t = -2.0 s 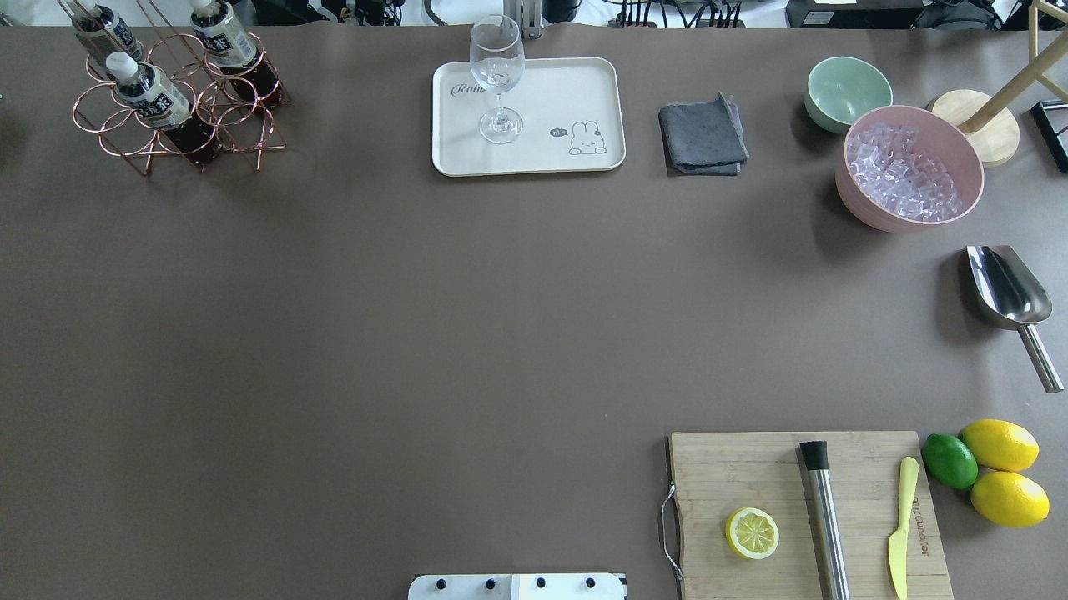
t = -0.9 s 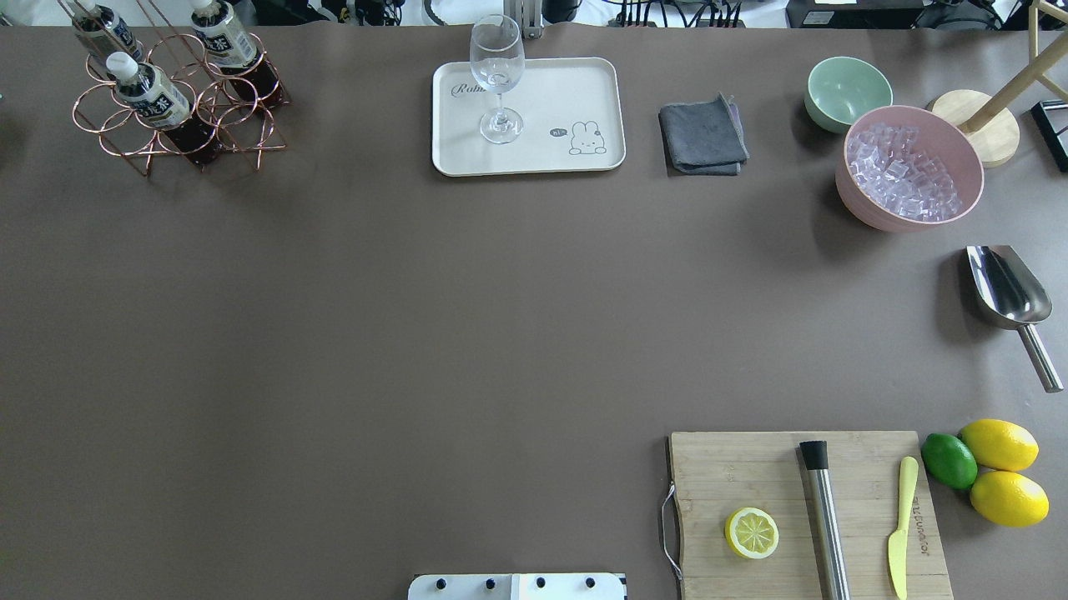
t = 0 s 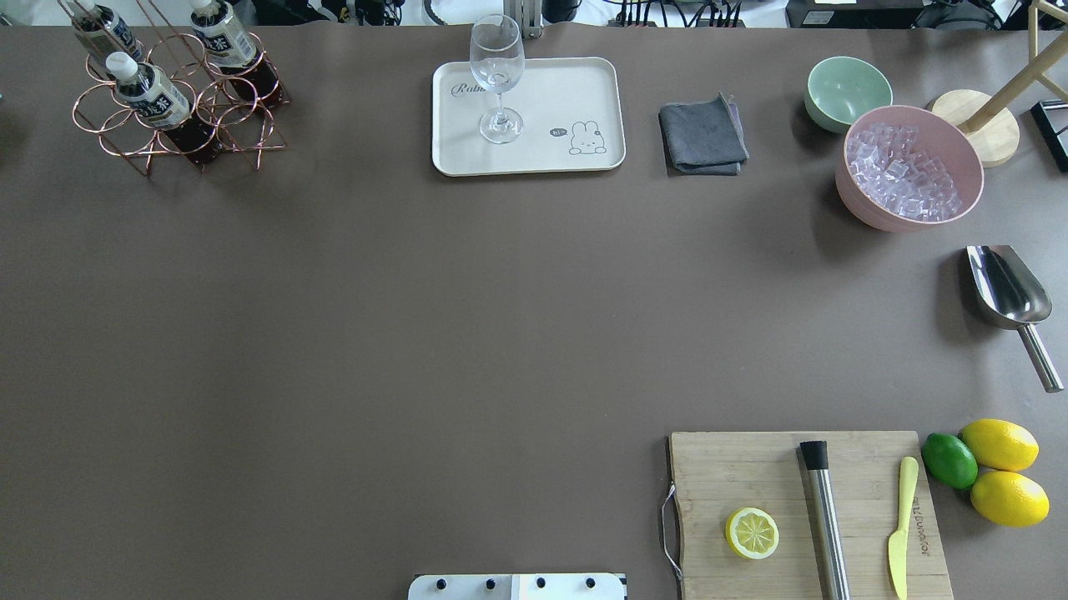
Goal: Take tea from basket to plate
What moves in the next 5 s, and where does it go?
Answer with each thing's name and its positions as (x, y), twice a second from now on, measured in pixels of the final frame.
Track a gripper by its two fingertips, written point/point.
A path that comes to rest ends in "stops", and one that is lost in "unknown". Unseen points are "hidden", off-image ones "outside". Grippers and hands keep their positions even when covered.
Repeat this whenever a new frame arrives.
copper wire basket: (177, 103) (177, 103) (177, 103) (177, 103) (167, 106) (139, 99) (122, 110) (115, 133) (152, 218) (319, 238) (410, 324)
tea bottle with white cap: (235, 53) (235, 53) (235, 53) (235, 53) (228, 56) (204, 46) (189, 52) (182, 72) (247, 180) (393, 187) (489, 282)
tea bottle with white cap: (165, 110) (165, 110) (165, 110) (165, 110) (157, 108) (126, 102) (105, 117) (93, 143) (137, 231) (308, 257) (406, 349)
tea bottle with white cap: (118, 55) (118, 55) (118, 55) (118, 55) (105, 62) (71, 54) (48, 58) (38, 74) (94, 153) (252, 186) (344, 285)
robot's left gripper: outside outside outside outside outside outside outside outside (57, 45)/(53, 67) (225, 122)/(222, 143) (375, 198)/(374, 218)

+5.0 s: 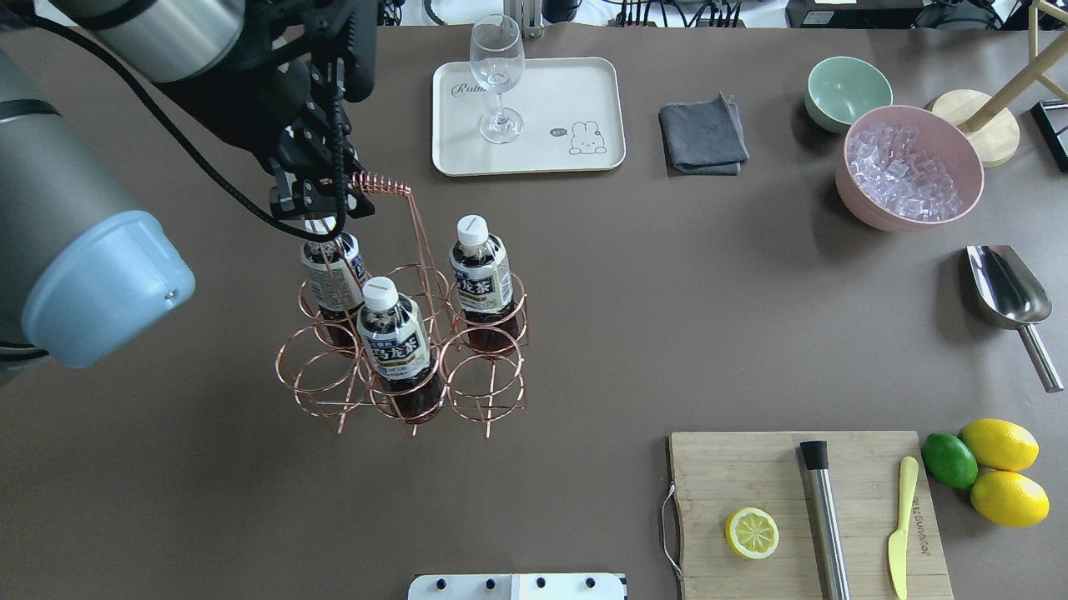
copper wire basket: (404, 327) (474, 307) (474, 347) (492, 350) (510, 353) stops
tea bottle with white cap: (484, 285) (542, 256) (547, 305) (560, 303) (572, 302) stops
tea bottle with white cap: (400, 352) (471, 329) (473, 370) (491, 374) (510, 377) stops
tea bottle with white cap: (337, 287) (414, 273) (407, 304) (420, 311) (433, 318) stops
robot's left gripper: (368, 194)/(367, 214) (427, 233)/(427, 253) (465, 232)/(465, 252) (483, 245)/(484, 265) stops
robot's right gripper: outside outside outside outside outside outside outside outside (1017, 209)/outside (807, 163)/(878, 195) (708, 156)/(774, 197)

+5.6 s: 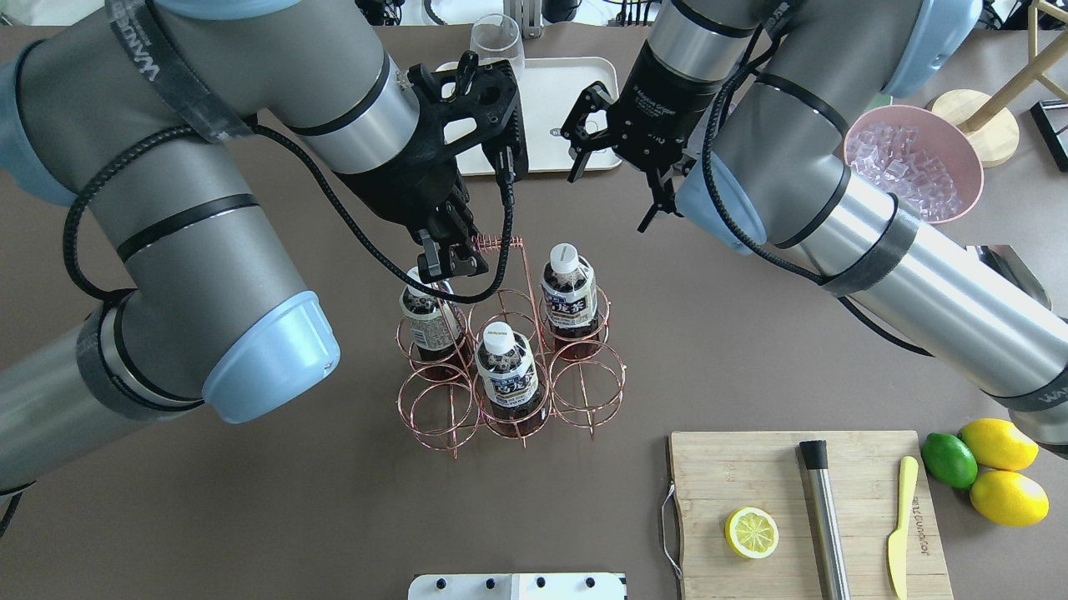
copper wire basket: (511, 358) (511, 358) (511, 358) (511, 358) (514, 357) (510, 358) (506, 360) (496, 329) (448, 344) (347, 263) (223, 218)
tea bottle with white cap: (571, 302) (571, 302) (571, 301) (571, 299) (579, 272) (601, 171) (624, 68) (650, 4) (621, 27) (600, 47) (588, 64)
tea bottle with white cap: (509, 380) (509, 380) (509, 380) (511, 380) (516, 377) (510, 379) (505, 381) (488, 350) (441, 367) (334, 286) (199, 236)
tea bottle with white cap: (432, 323) (432, 323) (432, 323) (432, 323) (432, 327) (431, 328) (431, 330) (426, 310) (373, 307) (267, 220) (134, 173)
robot's left gripper: (479, 254)/(481, 273) (480, 254)/(481, 273) (481, 254)/(482, 273) (481, 254)/(482, 274) (482, 255)/(483, 275) (480, 257)/(481, 277) (474, 260)/(474, 280) (440, 274)/(440, 296) (379, 235)/(379, 257) (237, 172)/(237, 193) (52, 101)/(51, 123)
robot's right gripper: (577, 185)/(642, 230) (540, 231)/(602, 271) (536, 253)/(586, 286) (547, 265)/(571, 281) (560, 233)/(585, 250) (594, 120)/(622, 145) outside/(647, 16) outside outside (594, 19)/(618, 25) (577, 38)/(601, 42)

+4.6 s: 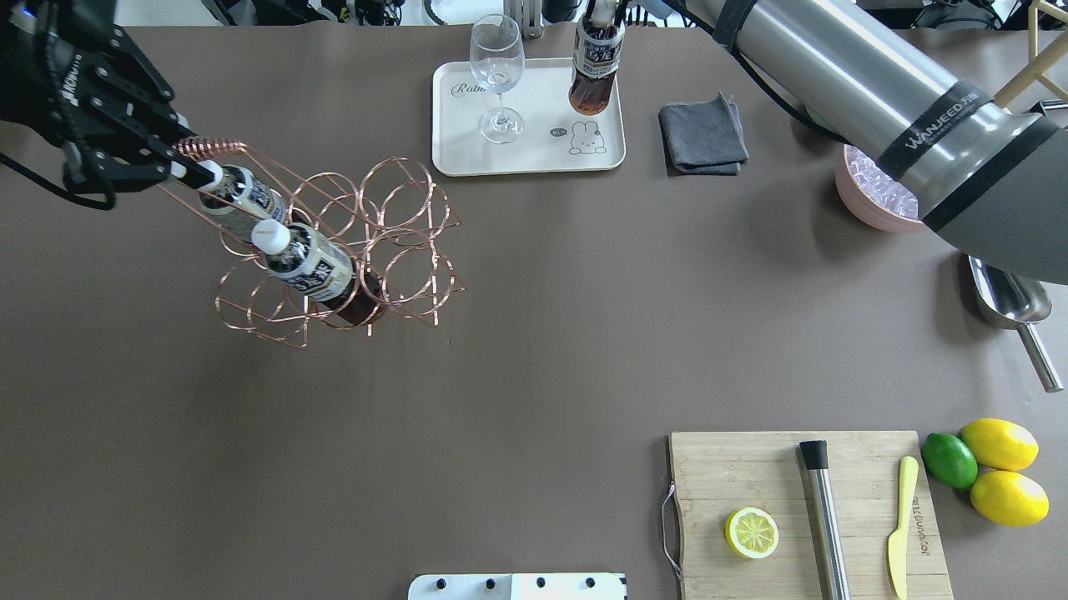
copper wire basket: (334, 252) (207, 213) (135, 178) (91, 145) (77, 113) (92, 84) (112, 79) (135, 87) (148, 95) (150, 102) (151, 109)
tea bottle with white cap: (597, 50) (586, 66) (582, 76) (581, 83) stops
tea bottle with white cap: (320, 275) (181, 230) (104, 190) (59, 153) (47, 118) (68, 85) (89, 79) (112, 89) (125, 97) (128, 103) (131, 110)
tea bottle with white cap: (254, 208) (117, 167) (50, 135) (18, 107) (12, 75) (30, 40) (52, 30) (77, 36) (90, 41) (91, 47) (92, 52)
robot's left gripper: (215, 162)/(214, 184) (28, 94)/(27, 116) outside outside outside outside outside outside outside outside outside
robot's right gripper: (591, 20)/(616, 26) (577, 39)/(601, 43) (573, 49)/(597, 52) (552, 42)/(606, 49) (601, 62)/(669, 70) (778, 165)/(843, 169) (1012, 286)/outside outside outside outside outside

